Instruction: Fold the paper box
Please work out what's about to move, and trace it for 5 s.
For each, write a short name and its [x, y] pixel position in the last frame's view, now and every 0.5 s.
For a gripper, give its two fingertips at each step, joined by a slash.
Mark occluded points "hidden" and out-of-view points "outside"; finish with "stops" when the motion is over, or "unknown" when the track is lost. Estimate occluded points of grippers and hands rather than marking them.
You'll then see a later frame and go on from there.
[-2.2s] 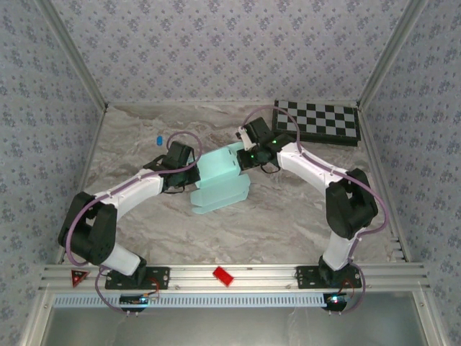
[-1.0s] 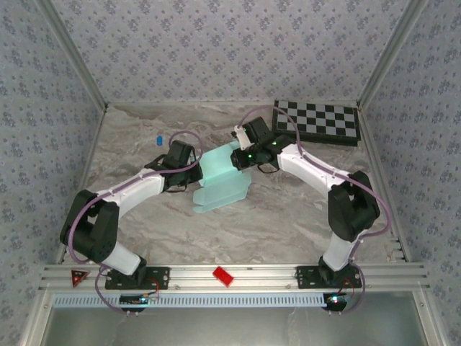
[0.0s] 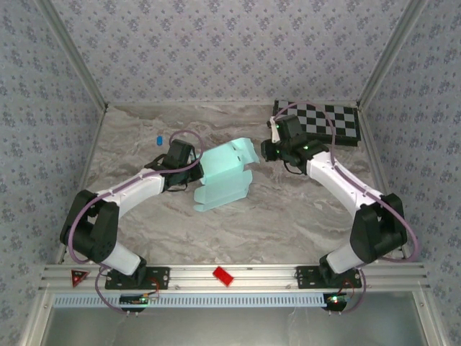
robot's right gripper: [265, 148]/[269, 148] [255, 152]/[259, 152] [246, 157]/[250, 156] [242, 159]/[247, 157] [237, 162]/[244, 159] [236, 162]/[246, 157] [237, 163]/[245, 158] [241, 160]/[248, 156] [243, 158]/[249, 154] [246, 158]/[251, 154] [247, 156]/[251, 154]

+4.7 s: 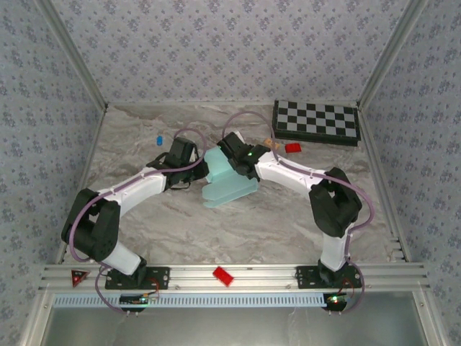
mint green paper box: [228, 176] [229, 175] [230, 174] [228, 174] [227, 176] [226, 175] [227, 175] [227, 174] [227, 172] [226, 167] [225, 163]
robot's left gripper: [204, 169]/[205, 169] [205, 169]/[206, 169] [205, 169]/[206, 169] [205, 170]/[206, 169] [204, 170]/[205, 170] [204, 170]/[205, 170] [204, 171]/[205, 170] [204, 171]/[205, 171] [201, 170]/[203, 169] [193, 168]/[194, 167] [194, 168]/[195, 167]
robot's right gripper: [246, 157]/[251, 154] [248, 155]/[251, 153] [249, 154]/[251, 153] [247, 155]/[250, 154] [240, 155]/[249, 151] [239, 150]/[249, 146] [239, 147]/[248, 142] [233, 150]/[244, 143] [238, 142]/[253, 136] [251, 156]/[265, 156] [238, 166]/[251, 168]

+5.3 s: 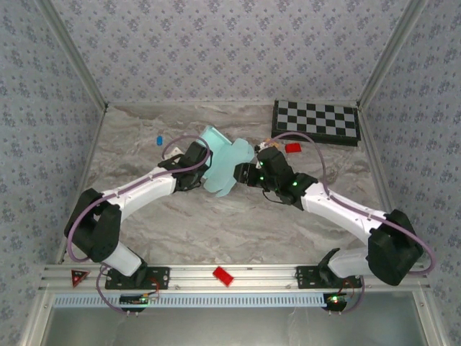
mint green paper box: [224, 160] [223, 162] [223, 159] [225, 157] [233, 156] [251, 170] [253, 182] [250, 185] [246, 187] stops
robot's left gripper: [194, 170]/[195, 169] [193, 173]/[194, 172] [194, 176]/[198, 171] [191, 179]/[203, 165] [180, 170]/[197, 161] [173, 165]/[192, 161] [169, 171]/[189, 167] [167, 172]/[187, 168] [167, 174]/[187, 169] [174, 173]/[194, 173] [190, 176]/[205, 185]
robot's right gripper: [237, 171]/[247, 173] [238, 171]/[240, 172] [241, 169]/[241, 169] [243, 166]/[243, 166] [254, 155]/[254, 155] [266, 157]/[266, 157] [261, 163]/[261, 163] [247, 167]/[247, 165] [245, 171]/[244, 162] [247, 165]/[248, 150] [275, 162]/[288, 152]

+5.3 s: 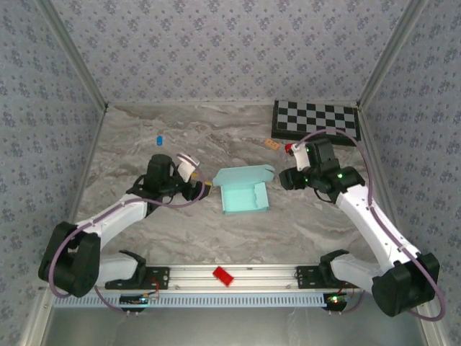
robot's left gripper: [198, 173]/[210, 184] [209, 175]/[216, 186] [216, 174]/[220, 181] [219, 172]/[222, 178] [221, 174]/[221, 174] [217, 174]/[217, 174] stops
robot's right gripper: [283, 177]/[298, 172] [286, 183]/[300, 182] [287, 184]/[302, 183] [288, 187]/[303, 187] [287, 190]/[301, 190] [274, 188]/[287, 188] [262, 185]/[271, 184] [258, 186]/[266, 186] stops

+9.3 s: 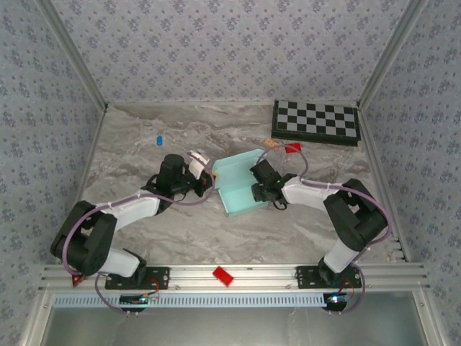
robot's left gripper: [216, 175]/[216, 175] [216, 175]/[216, 175] [216, 175]/[216, 175] [217, 175]/[217, 175] [217, 175]/[217, 175] [217, 175]/[217, 175] [218, 175]/[218, 175] [218, 171]/[222, 174] [211, 159]/[222, 169] [184, 152]/[200, 156] [151, 142]/[166, 138]
robot's right gripper: [259, 192]/[270, 189] [260, 194]/[271, 192] [262, 194]/[269, 192] [263, 197]/[267, 196] [264, 197]/[267, 196] [265, 196]/[268, 195] [265, 196]/[269, 195] [260, 199]/[268, 196] [257, 194]/[269, 191] [272, 184]/[284, 183] [283, 184]/[295, 185]

